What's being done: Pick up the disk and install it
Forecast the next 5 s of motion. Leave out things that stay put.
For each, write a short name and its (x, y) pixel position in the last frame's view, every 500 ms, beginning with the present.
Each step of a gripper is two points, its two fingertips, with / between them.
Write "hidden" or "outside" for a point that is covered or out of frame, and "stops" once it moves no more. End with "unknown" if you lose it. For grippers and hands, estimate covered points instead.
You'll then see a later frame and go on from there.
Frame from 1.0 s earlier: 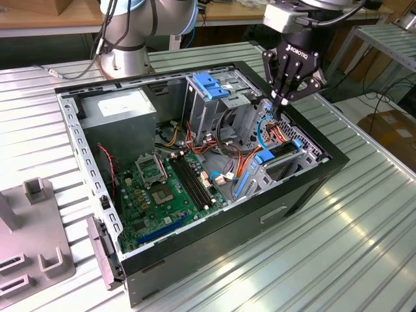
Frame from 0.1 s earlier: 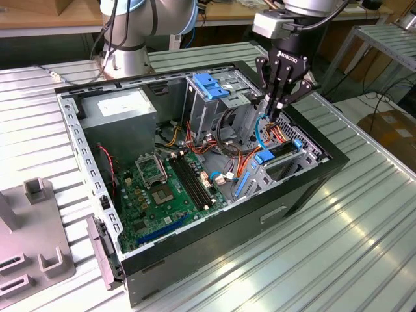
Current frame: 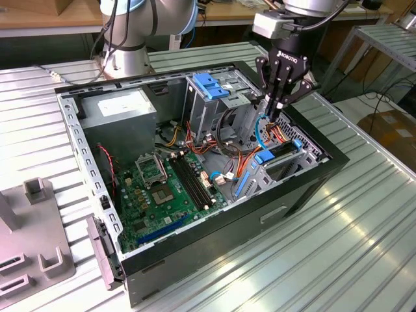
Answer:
gripper: (271, 114)/(274, 115) (273, 116)/(275, 117) (274, 118)/(276, 120) (277, 124)/(280, 125) (279, 127)/(281, 128) (281, 131)/(283, 133) (283, 136)/(285, 137) (280, 136)/(283, 138) stops

